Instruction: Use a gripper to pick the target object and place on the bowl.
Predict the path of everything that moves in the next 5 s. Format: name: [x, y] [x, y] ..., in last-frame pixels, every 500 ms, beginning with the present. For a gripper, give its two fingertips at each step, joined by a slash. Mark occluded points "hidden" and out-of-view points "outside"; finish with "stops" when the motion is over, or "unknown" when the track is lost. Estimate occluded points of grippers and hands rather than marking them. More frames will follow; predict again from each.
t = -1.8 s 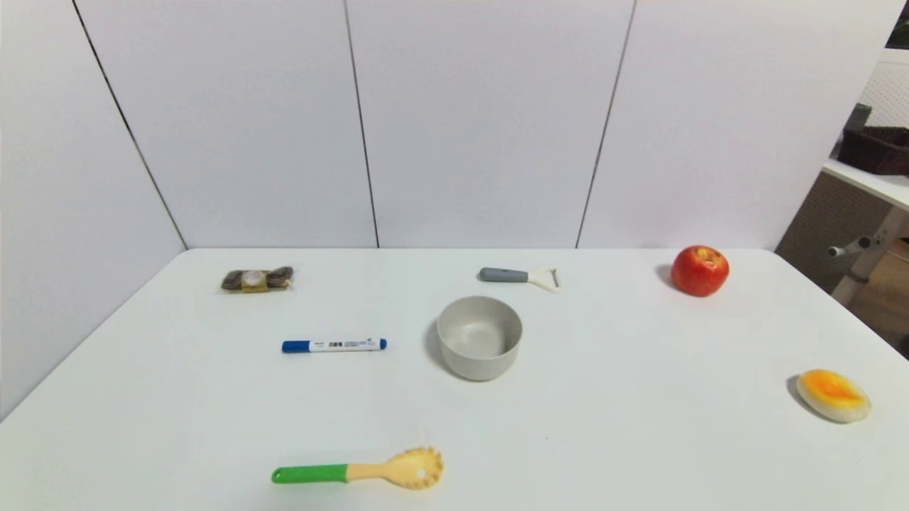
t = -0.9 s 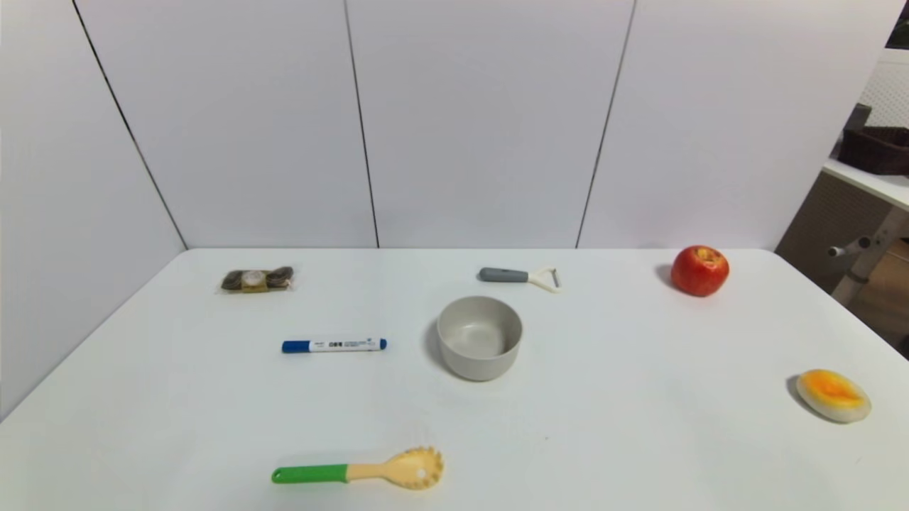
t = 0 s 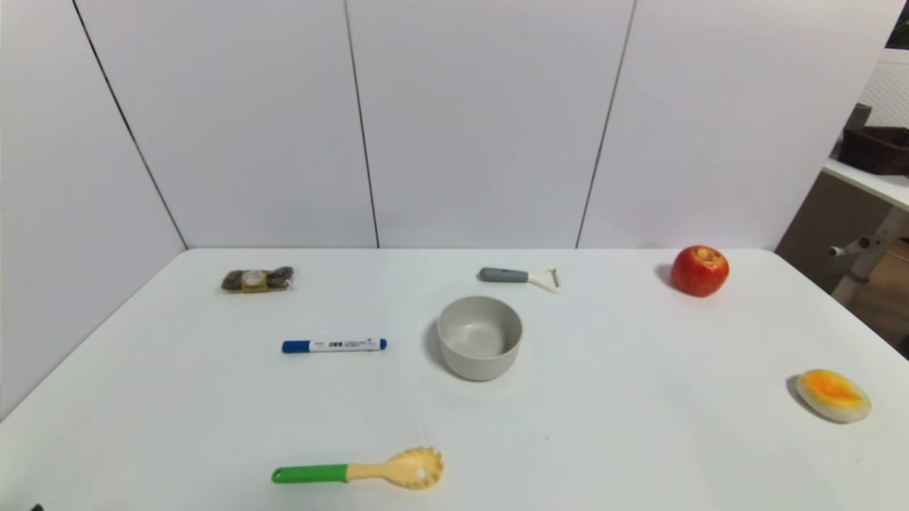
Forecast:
robot's left gripper: outside/[32, 502] outside/[62, 267] [108, 185]/[171, 236] [218, 215]/[245, 256] [231, 230]/[251, 262] [240, 241]/[253, 268] [249, 252]/[260, 280] [254, 260]/[265, 287] [256, 267]/[267, 293] stops

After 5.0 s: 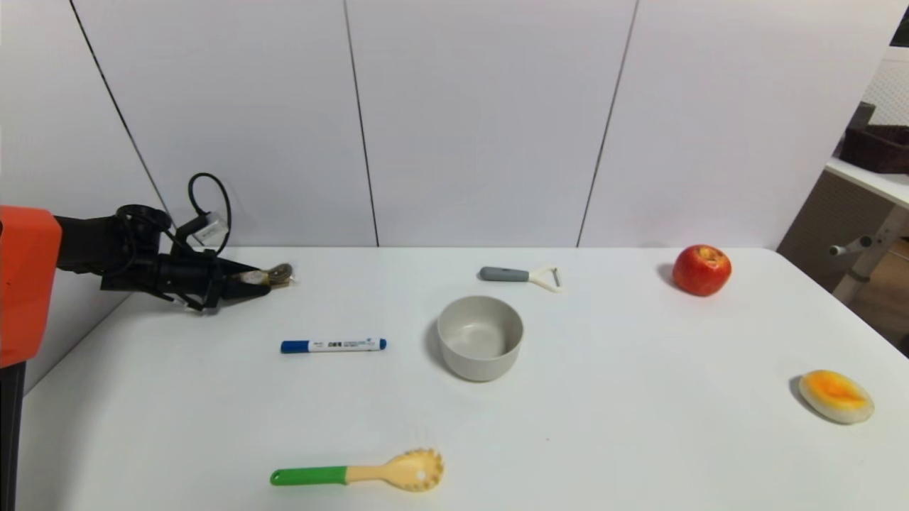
clear snack packet with gold label: [259, 280] [258, 272] [289, 249] [334, 235] [427, 263] [457, 298] [477, 324] [471, 323] [467, 316] [462, 310] [457, 305]
robot's left gripper: [258, 273]/[265, 288] [257, 269]/[260, 276] [259, 243]/[262, 251] [337, 227]/[339, 238] [433, 261]/[434, 275] [477, 309]/[478, 324] [470, 318]/[472, 333] [465, 319]/[467, 333] [459, 309]/[461, 323] [452, 296]/[454, 310] [452, 297]/[454, 311]

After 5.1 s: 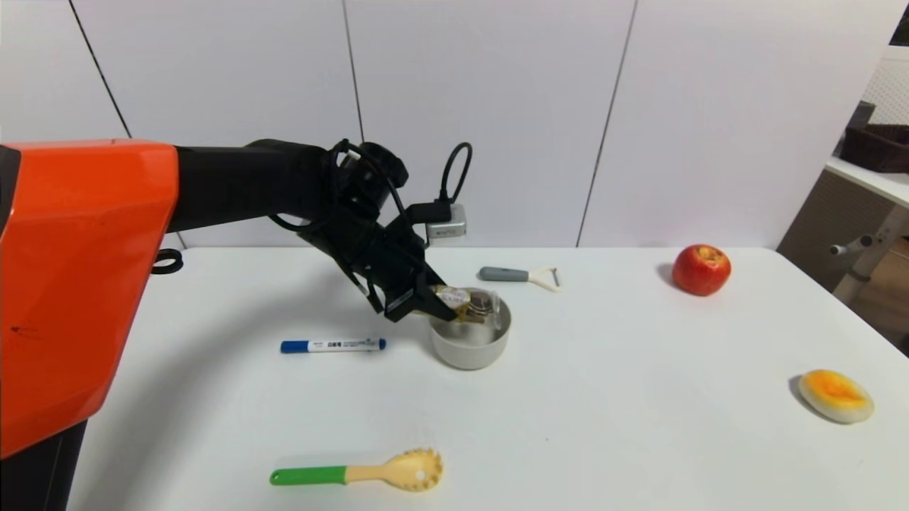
clear snack packet with gold label: [456, 304] [457, 324] stops
robot's left gripper: [453, 297]/[454, 312] [452, 288]/[456, 324] [441, 258]/[447, 308] [330, 206]/[347, 275] [63, 269]/[113, 369] outside [12, 503]/outside outside outside outside outside

